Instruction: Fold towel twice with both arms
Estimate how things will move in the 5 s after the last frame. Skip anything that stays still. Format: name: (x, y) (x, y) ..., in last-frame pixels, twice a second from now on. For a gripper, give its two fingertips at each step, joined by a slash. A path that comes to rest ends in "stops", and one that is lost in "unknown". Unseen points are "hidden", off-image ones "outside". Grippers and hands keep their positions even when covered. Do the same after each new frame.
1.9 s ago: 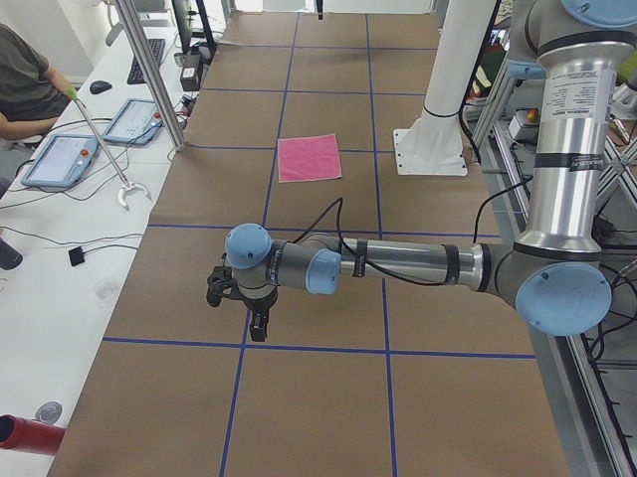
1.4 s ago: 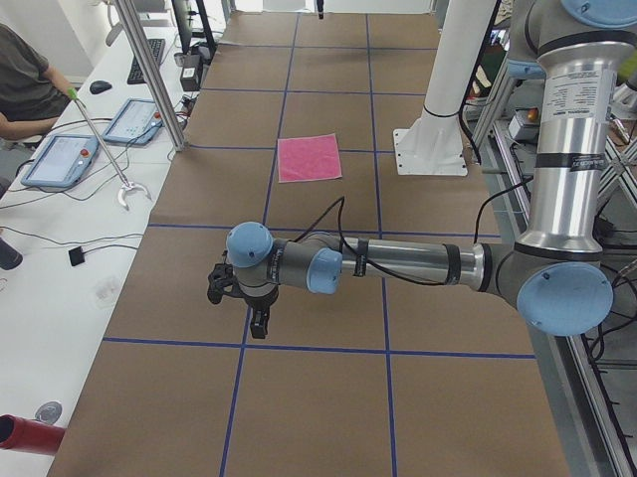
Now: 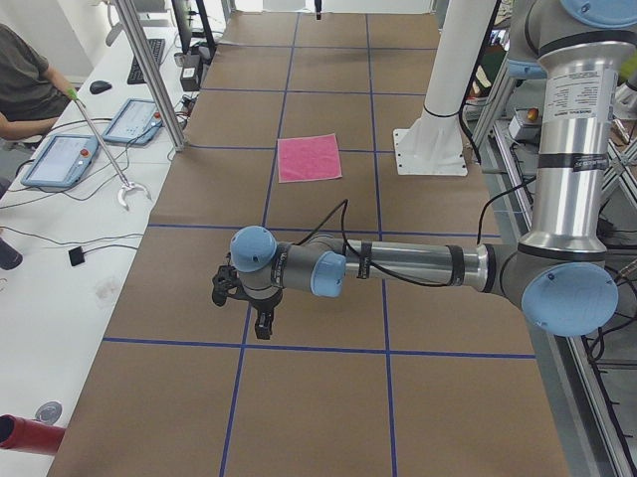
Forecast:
robot's left gripper: (267, 332)/(273, 298) (267, 331)/(273, 298) (264, 328)/(271, 294) (266, 321)/(271, 288) (268, 318)/(271, 285) stops
robot's right gripper: (320, 21)/(319, 14) (320, 23)/(319, 16) (319, 31)/(318, 25) (314, 56)/(316, 51) (312, 91)/(319, 86) (323, 120)/(332, 115) (331, 131)/(340, 125) (333, 134)/(341, 129) (333, 137)/(340, 132) stops

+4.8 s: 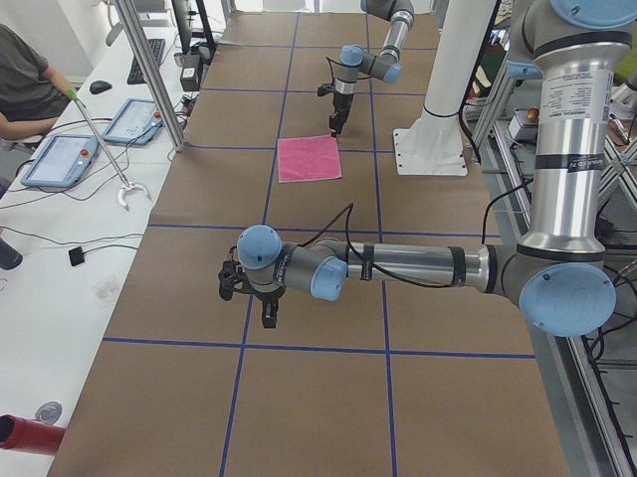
pink and grey towel: (309, 158) (309, 158) (309, 158) (311, 155) (314, 153) (318, 151) (320, 150) stops
robot's left gripper: (272, 320)/(275, 287) (272, 320)/(275, 287) (272, 320)/(275, 287) (269, 310)/(270, 278) (274, 255)/(269, 228) (300, 202)/(291, 180) (327, 174)/(315, 156) (345, 172)/(336, 159) (354, 173)/(346, 161) stops
robot's right gripper: (333, 138)/(337, 134) (333, 137)/(336, 135) (334, 136)/(335, 135) (335, 132)/(335, 132) (338, 124)/(338, 124) (346, 125)/(346, 125) (348, 124)/(348, 124) stops

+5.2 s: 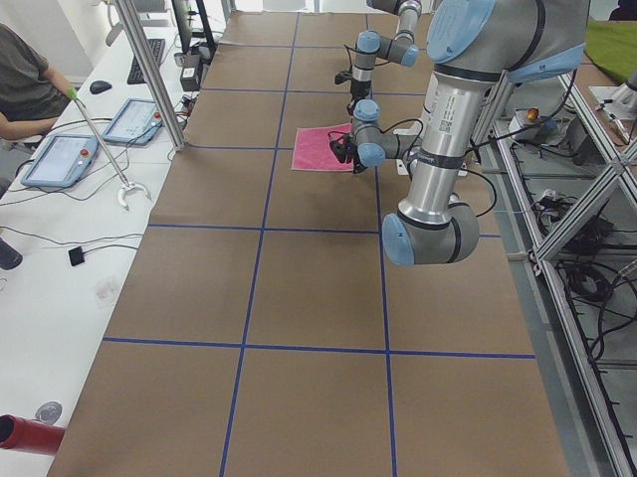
pink and grey towel: (323, 148) (323, 148) (324, 148) (324, 147) (324, 147) (323, 146) (318, 145) (315, 145) (313, 146) stops
robot's left gripper: (355, 173)/(349, 163) (354, 172)/(350, 165) (354, 170)/(352, 167) (352, 165)/(352, 165) (353, 157)/(353, 157) (350, 155)/(350, 155) (332, 152)/(332, 152) (317, 150)/(317, 150) (308, 160)/(308, 160) (303, 158)/(303, 158) (299, 157)/(299, 157)
robot's right gripper: (353, 124)/(353, 124) (353, 124)/(353, 124) (353, 124)/(353, 124) (353, 123)/(353, 123) (354, 122)/(354, 122) (352, 120)/(352, 120) (342, 114)/(342, 114) (325, 116)/(325, 116) (316, 119)/(316, 119) (310, 120)/(310, 120) (308, 120)/(308, 120)

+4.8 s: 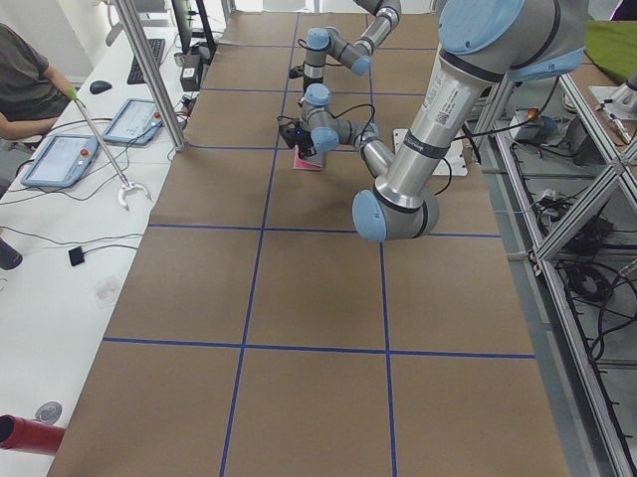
robot's left gripper: (300, 156)/(300, 156) (297, 157)/(297, 157) (297, 160)/(294, 156) (301, 165)/(290, 148) (299, 163)/(288, 146) stops
robot's right gripper: (309, 120)/(309, 120) (307, 120)/(307, 120) (305, 121)/(305, 120) (299, 121)/(307, 119) (300, 117)/(316, 113) (310, 124)/(327, 123) (316, 129)/(328, 128) (317, 130)/(328, 129) (322, 130)/(324, 130) (323, 127)/(324, 127) (333, 123)/(334, 123)

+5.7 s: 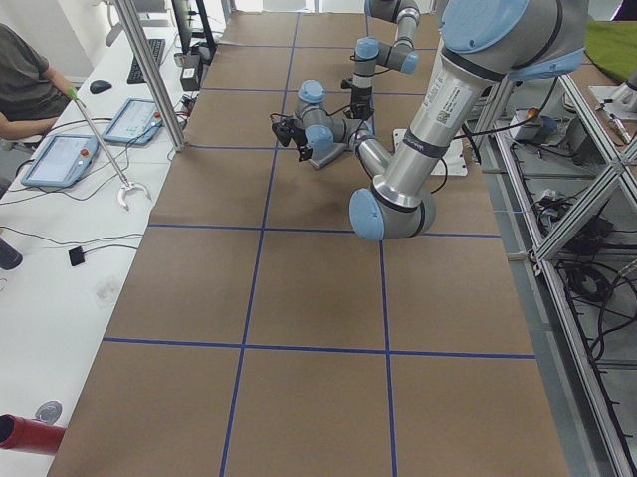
pink and grey towel: (332, 147) (332, 147) (331, 146) (330, 146) (329, 146) (328, 145) (324, 146) (317, 147) (310, 149) stops
robot's left gripper: (300, 161)/(288, 143) (305, 160)/(294, 142) (316, 167)/(307, 154) (321, 168)/(314, 158) (321, 168)/(317, 162) (320, 165)/(319, 164) (312, 158)/(311, 158) (295, 151)/(294, 150) (279, 146)/(278, 146) (271, 146)/(268, 138) (285, 146)/(276, 131)
robot's right gripper: (356, 133)/(356, 133) (348, 128)/(360, 127) (326, 115)/(346, 115) (323, 115)/(342, 115) (322, 115)/(342, 115) (322, 115)/(342, 115) (320, 113)/(340, 114) (316, 110)/(336, 111) (314, 108)/(334, 108) (312, 106)/(332, 107) (305, 100)/(324, 102)

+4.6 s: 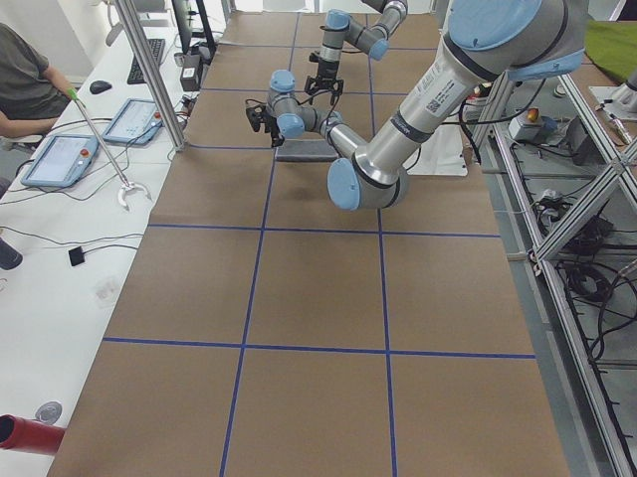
pink and grey towel: (308, 150) (308, 150) (308, 150) (308, 150) (308, 150) (307, 150) (307, 149) (307, 149) (299, 149) (291, 148) (285, 148)
robot's left gripper: (273, 146)/(268, 134) (294, 149)/(284, 134) (326, 159)/(316, 147) (341, 161)/(333, 151) (342, 162)/(335, 154) (339, 160)/(336, 157) (337, 155)/(337, 155) (337, 147)/(337, 147) (323, 141)/(323, 141) (291, 136)/(291, 136) (270, 133)/(270, 133)
robot's right gripper: (311, 105)/(330, 106) (302, 98)/(322, 100) (300, 97)/(318, 97) (301, 97)/(318, 95) (301, 98)/(318, 96) (301, 98)/(318, 96) (301, 98)/(318, 96) (300, 97)/(317, 95) (297, 93)/(313, 92) (294, 90)/(310, 88) (292, 89)/(308, 87)

